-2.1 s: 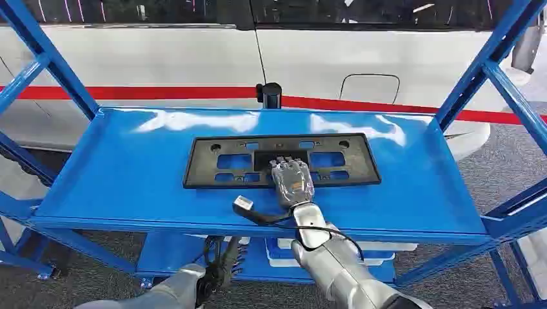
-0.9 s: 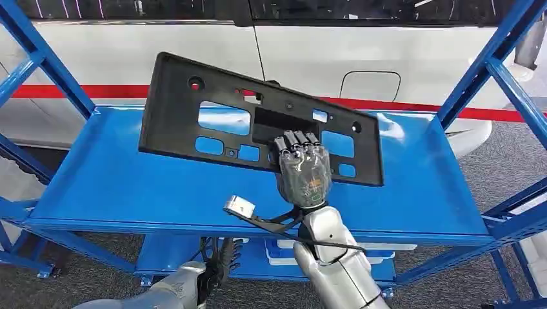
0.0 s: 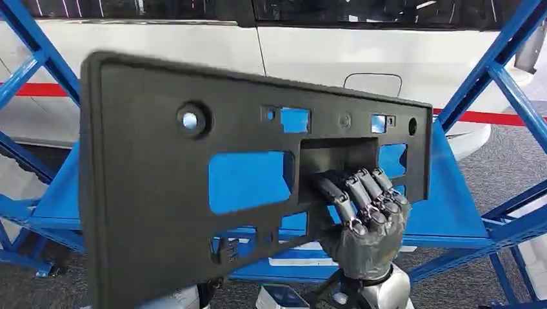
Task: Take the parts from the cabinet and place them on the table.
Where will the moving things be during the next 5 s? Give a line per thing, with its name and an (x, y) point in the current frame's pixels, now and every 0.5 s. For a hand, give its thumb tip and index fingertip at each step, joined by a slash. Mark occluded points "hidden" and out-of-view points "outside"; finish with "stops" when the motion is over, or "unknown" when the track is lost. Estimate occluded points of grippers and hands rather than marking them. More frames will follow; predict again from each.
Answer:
black plastic license plate holder: (250, 175) (315, 201) (332, 213) (319, 217) (306, 221) (299, 220) (296, 218) (292, 215) (285, 213) (288, 217) (290, 212)
left robot hand: (224, 239)/(238, 242) (212, 246)/(224, 248) (216, 239)/(229, 245) (205, 237)/(218, 243) (194, 235)/(208, 241) (188, 238)/(202, 244) (184, 243)/(199, 249) (181, 248)/(196, 254) (179, 243)/(194, 250) (185, 240)/(199, 248) (185, 239)/(200, 248)
right robot hand: (315, 213)/(313, 177) (362, 248)/(373, 216) (369, 260)/(386, 220) (362, 260)/(375, 221) (355, 260)/(364, 222) (348, 260)/(355, 223) (342, 262)/(348, 225) (336, 263)/(342, 226) (326, 259)/(331, 223) (328, 262)/(333, 224) (329, 257)/(334, 220)

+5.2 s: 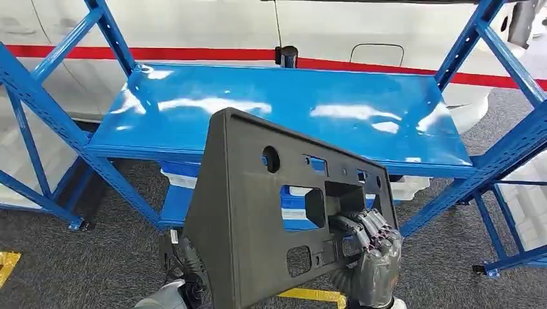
black plastic license plate holder: (291, 210) (287, 203) (287, 211) (298, 208) (308, 205) (317, 204) (325, 205) (332, 206) (333, 205) (333, 203) (332, 197)
left robot hand: (185, 238)/(200, 248) (181, 241)/(198, 251) (179, 239)/(197, 248) (177, 242)/(193, 250) (175, 245)/(190, 251) (171, 249)/(185, 254) (164, 253)/(179, 259) (157, 258)/(172, 263) (158, 257)/(172, 266) (159, 255)/(173, 267) (159, 252)/(172, 264)
right robot hand: (330, 255)/(334, 218) (326, 250)/(330, 214) (326, 253)/(327, 215) (332, 253)/(334, 217) (338, 253)/(341, 218) (344, 254)/(348, 220) (349, 256)/(354, 223) (354, 258)/(361, 226) (355, 258)/(363, 225) (355, 256)/(363, 224) (353, 254)/(361, 221)

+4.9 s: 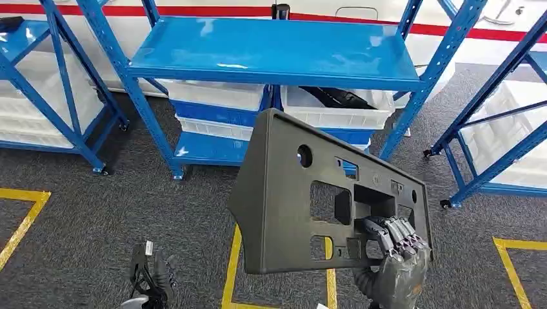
black plastic license plate holder: (332, 198) (333, 193) (333, 189) (332, 194) (335, 195) (342, 193) (349, 188) (353, 184) (361, 186) (368, 189) (384, 193)
left robot hand: (158, 253)/(172, 265) (160, 252)/(174, 261) (161, 251)/(175, 259) (158, 253)/(172, 267) (150, 259)/(167, 268) (137, 269)/(156, 269) (118, 281)/(138, 283) (115, 271)/(134, 275) (119, 267)/(136, 271) (124, 262)/(138, 268) (127, 257)/(140, 264)
right robot hand: (353, 254)/(361, 221) (353, 252)/(363, 220) (354, 250)/(364, 219) (354, 252)/(363, 220) (358, 254)/(367, 221) (363, 255)/(373, 222) (368, 254)/(382, 221) (371, 254)/(386, 222) (372, 245)/(382, 216) (373, 236)/(378, 210) (382, 230)/(383, 207)

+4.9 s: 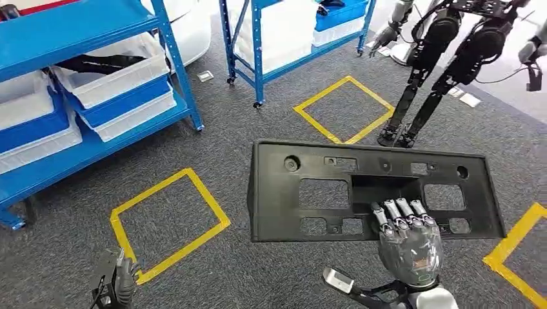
black plastic license plate holder: (374, 191) (423, 201) (444, 203) (470, 207) (481, 197) (492, 147) (462, 143) (439, 161) (436, 161) (435, 164) (436, 169)
left robot hand: (127, 258)/(140, 265) (126, 252)/(139, 258) (129, 252)/(145, 259) (136, 259)/(150, 265) (137, 264)/(153, 267) (136, 266)/(153, 270) (134, 269)/(150, 273) (132, 270)/(149, 273) (132, 272)/(148, 276) stops
right robot hand: (374, 229)/(375, 206) (412, 234)/(413, 211) (438, 236)/(440, 213) (478, 246)/(480, 222) (497, 239)/(500, 215) (507, 192)/(515, 170) (458, 174)/(464, 153) (425, 183)/(427, 163) (421, 183)/(422, 163) (421, 187)/(422, 167) (425, 193)/(427, 174)

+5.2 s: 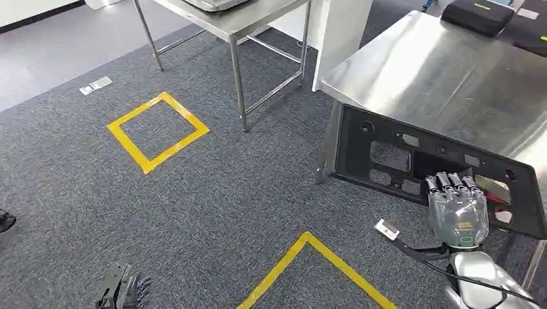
black plastic license plate holder: (436, 171) (448, 166) (443, 162) (438, 161) (441, 161) (443, 161) (444, 161) (442, 158) (440, 158) stops
left robot hand: (134, 275)/(151, 279) (140, 271)/(155, 275) (141, 270)/(156, 274) stops
right robot hand: (426, 195)/(429, 177) (441, 191)/(446, 172) (435, 187)/(441, 168) (429, 186)/(435, 166) (431, 185)/(437, 166) (432, 185)/(438, 166) (433, 185)/(439, 166) (431, 183)/(437, 163) (429, 182)/(435, 163) stops

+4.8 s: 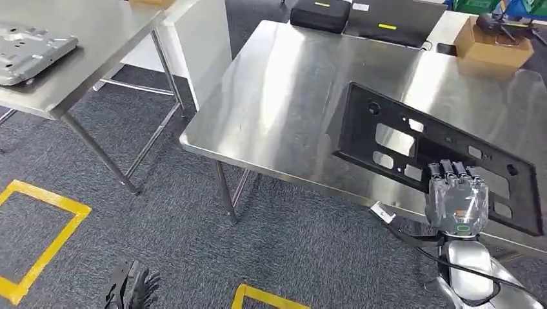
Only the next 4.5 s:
black plastic license plate holder: (438, 159) (437, 161) (436, 163) (436, 165) (477, 160) (518, 155) (508, 167) (499, 178) (489, 190) (489, 190)
left robot hand: (144, 268)/(159, 274) (147, 271)/(161, 276) (150, 273)/(162, 279) (152, 276)/(164, 281) (153, 275)/(165, 280) (155, 274)/(166, 279) (164, 273)/(168, 273) (174, 272)/(169, 267) (183, 271)/(171, 261) (172, 273)/(162, 273)
right robot hand: (426, 183)/(432, 163) (426, 184)/(432, 165) (425, 186)/(431, 166) (424, 187)/(430, 168) (466, 180)/(475, 159) (508, 172)/(520, 150) (487, 160)/(500, 135) (467, 149)/(480, 119) (446, 137)/(461, 104) (413, 184)/(457, 134)

